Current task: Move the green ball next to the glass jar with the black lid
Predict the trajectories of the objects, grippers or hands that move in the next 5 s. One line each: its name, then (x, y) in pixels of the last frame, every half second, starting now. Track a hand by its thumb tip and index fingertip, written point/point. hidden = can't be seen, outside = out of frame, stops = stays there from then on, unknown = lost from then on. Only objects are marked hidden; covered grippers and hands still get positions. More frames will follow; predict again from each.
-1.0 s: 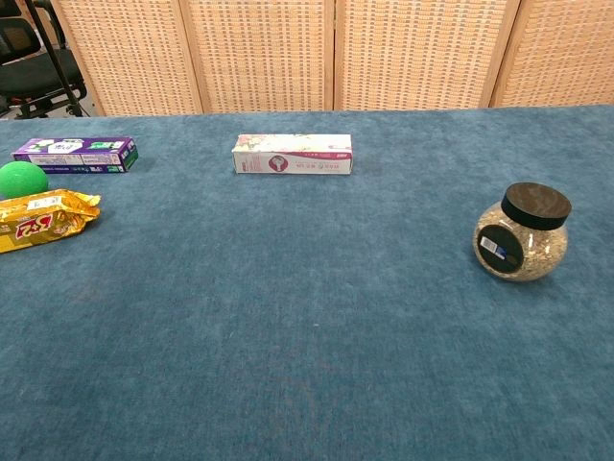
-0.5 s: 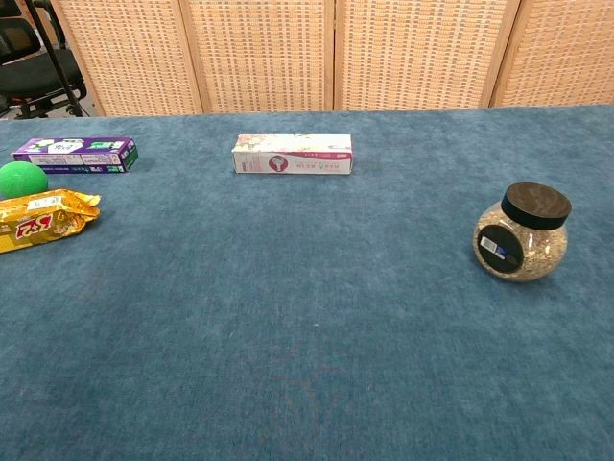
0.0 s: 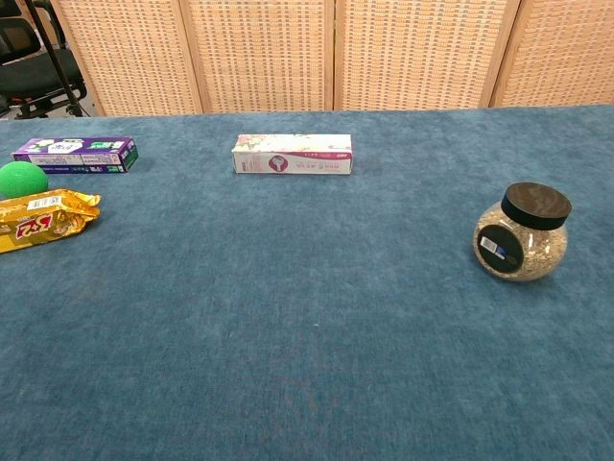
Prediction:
green ball: (22, 182) (22, 182) (22, 183) (19, 176) (40, 149) (172, 165) (284, 227) (311, 227) (325, 228) stops
left robot hand: outside (7, 191)/(18, 119) (25, 195)/(39, 144) (26, 187)/(30, 155) (46, 161)/(49, 127) (172, 186)/(185, 143) (282, 249)/(303, 207) (269, 232)/(316, 123) (51, 134)/(70, 1) outside outside

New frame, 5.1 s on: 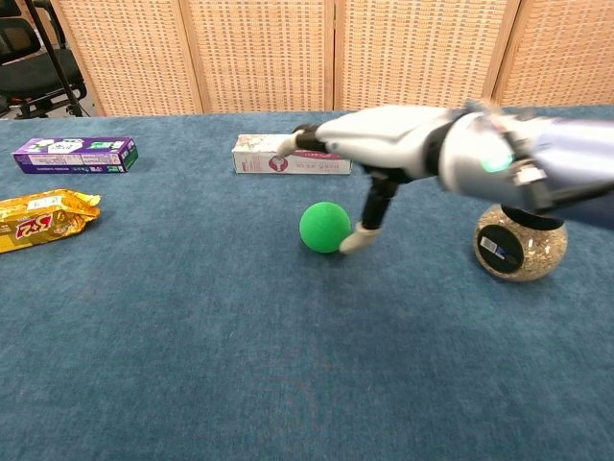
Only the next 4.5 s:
green ball: (325, 228) (325, 228) (324, 223) (355, 176) (423, 143) (460, 184) (470, 188) stops
right robot hand: (342, 249)/(279, 156) (318, 248)/(288, 195) (310, 245)/(295, 204) (340, 197)/(331, 160) (408, 160)/(401, 127) (444, 199)/(438, 172) (461, 211)/(439, 178) (463, 198)/(437, 163) (472, 148)/(435, 85) (497, 105)/(445, 3)

